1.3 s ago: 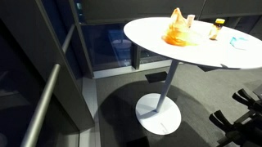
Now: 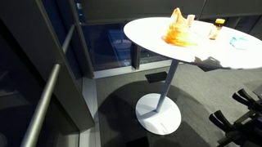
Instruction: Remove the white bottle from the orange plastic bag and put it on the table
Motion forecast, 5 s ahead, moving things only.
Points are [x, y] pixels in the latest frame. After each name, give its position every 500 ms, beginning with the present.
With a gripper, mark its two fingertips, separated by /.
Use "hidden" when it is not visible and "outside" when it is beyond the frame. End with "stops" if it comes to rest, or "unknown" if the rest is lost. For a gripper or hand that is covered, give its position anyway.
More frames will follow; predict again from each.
white bottle: [188, 25] [188, 25] [188, 25] [188, 25] [188, 25] [188, 25] [188, 25] [188, 25] [189, 25] [189, 25] [193, 16]
black robot gripper: outside outside outside [190, 11]/[204, 10] [186, 14]/[200, 14] [182, 18]/[197, 19] [181, 19]/[196, 20] [183, 19]/[197, 20] [185, 19]/[197, 20] [186, 19]/[196, 20] [190, 10]/[199, 11]

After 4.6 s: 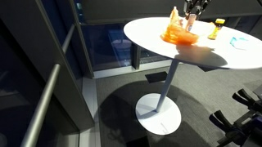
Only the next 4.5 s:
white bottle: [190, 25] [194, 13] [200, 8] [203, 12] [203, 18] [202, 23] stops
orange plastic bag: [182, 30] [184, 29] [186, 29] stops
black robot gripper: [187, 19]/[196, 20] [191, 8]/[200, 9] [198, 2]/[207, 2] [201, 6]/[210, 6] [200, 12]/[211, 13] [198, 16]/[212, 17] [198, 12]/[214, 12] [200, 5]/[217, 4] outside outside

